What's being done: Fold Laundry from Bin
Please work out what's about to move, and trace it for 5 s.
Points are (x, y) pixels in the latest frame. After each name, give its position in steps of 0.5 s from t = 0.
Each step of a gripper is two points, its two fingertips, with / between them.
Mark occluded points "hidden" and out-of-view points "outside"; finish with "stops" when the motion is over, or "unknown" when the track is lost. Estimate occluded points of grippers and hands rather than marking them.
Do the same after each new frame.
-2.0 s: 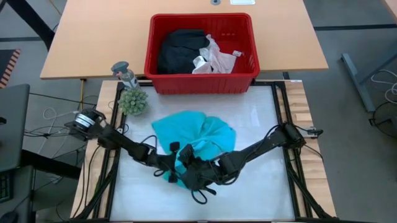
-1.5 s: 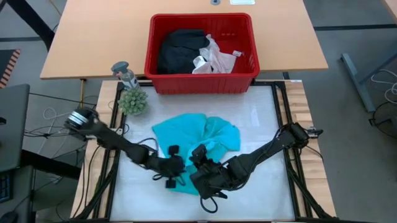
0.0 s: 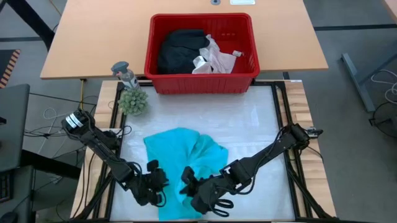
robot's left gripper: (169, 182)/(169, 185) (169, 182)/(169, 185) (174, 179)/(174, 182) (176, 170)/(175, 173) (159, 171)/(159, 174) stops
robot's right gripper: (180, 192)/(180, 191) (178, 209)/(177, 208) (170, 210)/(169, 210) (174, 200)/(173, 200) (169, 192)/(168, 192) (165, 189)/(164, 188) (167, 190)/(163, 186) (195, 184)/(190, 174) (220, 186)/(219, 175) (219, 182)/(220, 172) (223, 172)/(223, 172)

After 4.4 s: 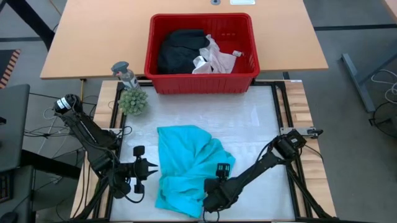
turquoise garment: (189, 170) (189, 169) (187, 169) (184, 170) (183, 169) (182, 168) (181, 166) stops
robot's left gripper: (159, 167)/(159, 170) (159, 168)/(159, 171) (159, 169)/(159, 172) (157, 172)/(157, 176) (157, 180)/(157, 183) (165, 190)/(165, 194) (166, 197)/(165, 200) (164, 193)/(164, 197) (154, 182)/(155, 186) (151, 181)/(151, 184) (149, 188)/(147, 191)
robot's right gripper: (219, 184)/(219, 173) (223, 174)/(223, 173) (217, 156)/(217, 156) (194, 125)/(194, 125) (174, 124)/(174, 124) (165, 126)/(165, 126) (162, 120)/(162, 120) (168, 137)/(165, 130) (166, 130)/(162, 116) (185, 122)/(182, 109) (195, 129)/(191, 115)

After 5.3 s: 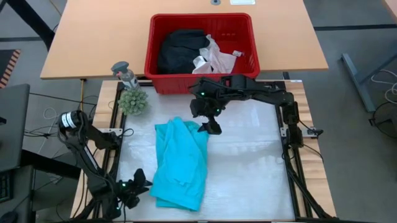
robot's left gripper: (153, 185)/(150, 189) (159, 185)/(157, 189) (164, 194)/(164, 194) (174, 196)/(174, 196) (170, 202)/(168, 204) (164, 207)/(160, 213) (168, 177)/(167, 183) (170, 175)/(169, 182) (169, 177)/(168, 183) (169, 178)/(168, 184) (168, 181)/(166, 187)
robot's right gripper: (198, 132)/(194, 118) (198, 132)/(194, 118) (199, 133)/(196, 119) (200, 138)/(195, 124) (199, 140)/(194, 126) (199, 133)/(195, 119) (194, 122)/(192, 110) (192, 128)/(191, 117) (192, 131)/(191, 121) (191, 125)/(191, 124) (185, 112)/(185, 111)

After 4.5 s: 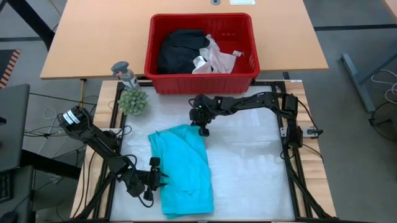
turquoise garment: (182, 171) (181, 168) (180, 167) (179, 168) (179, 168) (178, 168) (191, 163) (204, 157) stops
robot's left gripper: (169, 178)/(168, 184) (168, 181)/(166, 187) (168, 182)/(166, 189) (171, 182)/(169, 188) (165, 167)/(164, 173) (158, 154)/(159, 160) (158, 153)/(159, 159) (160, 146)/(161, 152) (168, 144)/(168, 150) (182, 134)/(179, 139) (186, 133)/(183, 137)
robot's right gripper: (191, 125)/(191, 124) (185, 112)/(185, 111) (184, 114)/(184, 105) (187, 171)/(182, 159) (169, 193)/(167, 180) (181, 208)/(178, 194) (198, 202)/(197, 189) (212, 194)/(212, 181) (203, 194)/(205, 179) (211, 208)/(213, 193) (211, 208)/(213, 193)

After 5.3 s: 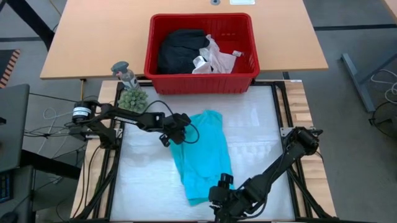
turquoise garment: (202, 157) (202, 158) (201, 158) (201, 158) (204, 162) (207, 166) (208, 167) (208, 168) (209, 172) (212, 176) (213, 177)
robot's left gripper: (186, 133)/(185, 134) (178, 139)/(178, 139) (174, 142)/(174, 143) (174, 141)/(173, 142) (175, 143)/(174, 145) (162, 146)/(161, 148) (180, 147)/(180, 147) (177, 162)/(177, 162) (168, 167)/(168, 167) (179, 171)/(179, 171) (187, 166)/(187, 166)
robot's right gripper: (210, 207)/(213, 192) (211, 209)/(213, 193) (197, 201)/(199, 187) (185, 191)/(187, 180) (201, 207)/(202, 200) (214, 212)/(215, 205) (215, 213)/(216, 207) (215, 214)/(216, 208) (219, 219)/(220, 212) (224, 222)/(224, 216) (227, 218)/(227, 211)

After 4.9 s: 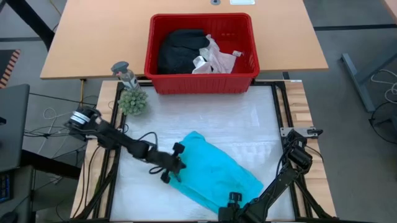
turquoise garment: (213, 177) (213, 177) (213, 177) (212, 162) (201, 150) (190, 137) (188, 136) stops
robot's left gripper: (187, 167)/(187, 167) (188, 166)/(188, 166) (187, 166)/(187, 166) (186, 161)/(186, 161) (173, 138)/(173, 138) (163, 135)/(163, 135) (171, 137)/(171, 137) (174, 138)/(173, 142) (178, 134)/(177, 142) (181, 134)/(181, 141) (189, 134)/(189, 142)
robot's right gripper: (227, 218)/(227, 211) outside/(221, 219) (234, 206)/(234, 205) (231, 174)/(231, 174) (223, 149)/(223, 149) (212, 148)/(212, 147) (226, 157)/(227, 154) (224, 156)/(237, 153) (235, 135)/(248, 132) (226, 139)/(234, 141) (218, 144)/(226, 146)

